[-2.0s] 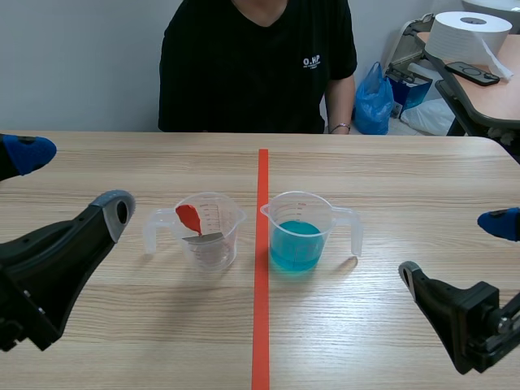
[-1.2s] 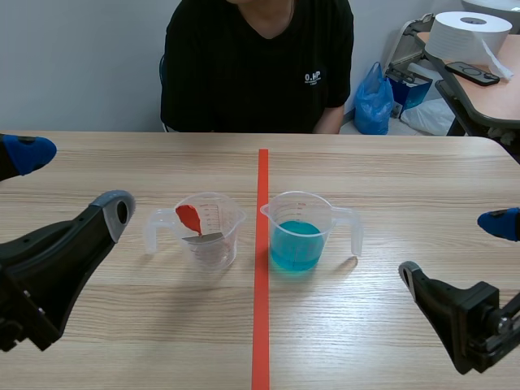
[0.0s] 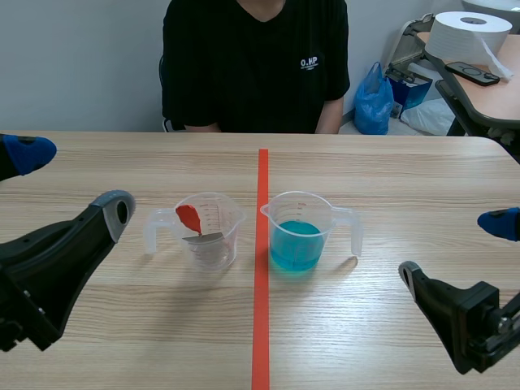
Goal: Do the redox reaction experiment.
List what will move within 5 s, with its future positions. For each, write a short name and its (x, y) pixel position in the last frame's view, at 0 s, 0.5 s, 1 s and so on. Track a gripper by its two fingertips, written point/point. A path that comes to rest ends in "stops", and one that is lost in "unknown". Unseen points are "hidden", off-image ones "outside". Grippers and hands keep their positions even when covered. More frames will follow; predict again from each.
robot's left gripper: (48, 151)/(118, 193) (48, 151)/(118, 193) (48, 151)/(118, 193) (39, 177)/(113, 222) outside/(31, 361) outside outside outside stops
robot's right gripper: (409, 265)/(482, 221) (409, 264)/(482, 220) (409, 262)/(482, 218) (401, 257)/(472, 206) (396, 259)/(464, 200) (383, 274)/(443, 207) (363, 266)/(413, 188) (300, 262)/(346, 173) (254, 254)/(292, 172) (207, 252)/(243, 178) (180, 232)/(217, 166)

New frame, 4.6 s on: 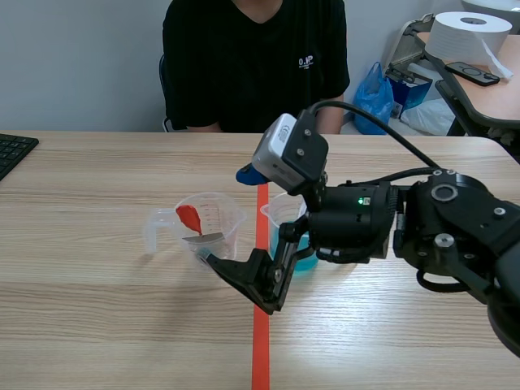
metal plate with red tab: (199, 230) (202, 225) (204, 220) (207, 215) (211, 210) (232, 178) (257, 139) (283, 100) (319, 106) stops
robot's right gripper: (204, 250)/(240, 180) (180, 227)/(217, 161) (188, 215)/(216, 164) (198, 196)/(207, 179) (198, 180)/(199, 178) (185, 140)/(186, 139) (199, 58)/(201, 57) (274, 9)/(275, 8) (312, 26)/(314, 25) (311, 22)/(312, 21) (310, 21)/(312, 20)

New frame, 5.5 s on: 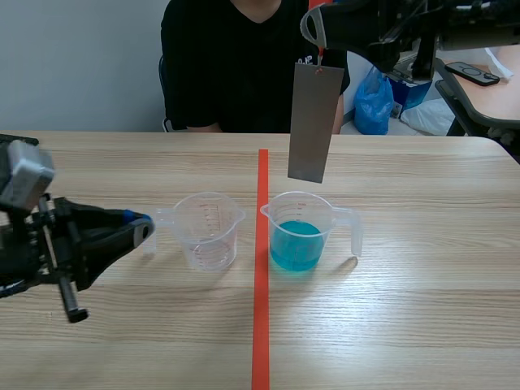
robot's left gripper: (150, 224)/(150, 224) (225, 199)/(225, 199) (267, 176)/(267, 176) (269, 167)/(269, 167) (269, 169)/(269, 169) (269, 169)/(269, 169) (252, 172)/(252, 172) (112, 215)/(112, 215) outside outside outside

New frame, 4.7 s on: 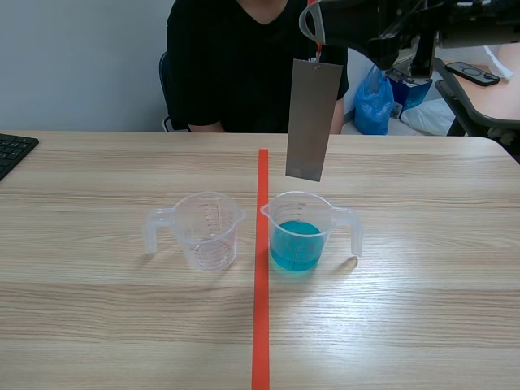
metal plate with red tab: (314, 104) (314, 122) (310, 151) (305, 184) (301, 194) (301, 196) (301, 196) (301, 196) (301, 196) (310, 154) (312, 132)
robot's right gripper: (309, 16)/(310, 16) (316, 39)/(317, 39) (299, 91)/(300, 91) (301, 128)/(302, 128) (301, 145)/(301, 144) (296, 144)/(297, 144) (296, 144)/(297, 144) (296, 144)/(297, 144) (296, 145)/(297, 144) (306, 94)/(307, 93) (309, 28)/(310, 27)

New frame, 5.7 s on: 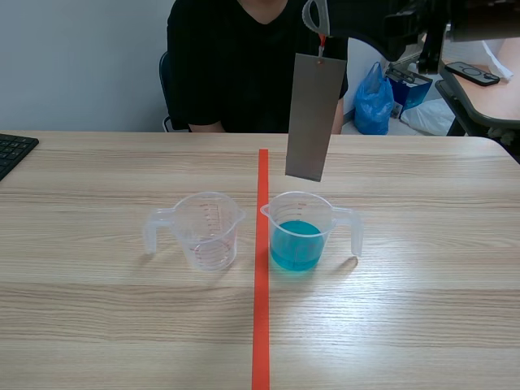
robot's left gripper: outside outside (133, 211)/(133, 211) (205, 202)/(205, 202) (247, 191)/(247, 191) (276, 187)/(276, 187) (275, 176)/(275, 176) (275, 176)/(275, 176) (274, 175)/(274, 175) (272, 175)/(272, 175) (127, 212)/(127, 212)

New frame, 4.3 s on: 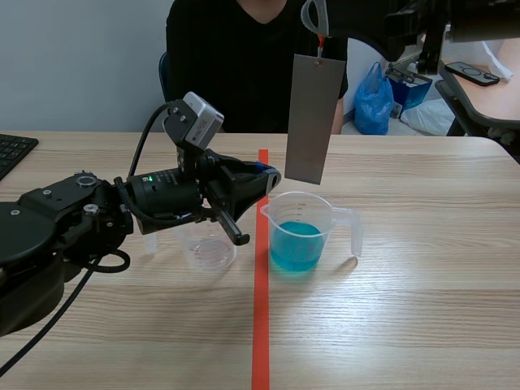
metal plate with red tab: (315, 103) (315, 103) (315, 103) (315, 103) (316, 106) (312, 140) (307, 180) (305, 190) stops
robot's left gripper: (274, 175)/(274, 175) (215, 186)/(215, 186) (10, 254)/(10, 254) outside outside outside outside stops
robot's right gripper: (311, 8)/(312, 8) (311, 8)/(312, 8) (311, 8)/(312, 8) (311, 8)/(312, 7) (312, 11)/(313, 11) (310, 68)/(311, 67) (305, 124)/(306, 124) (297, 144)/(298, 144) stops

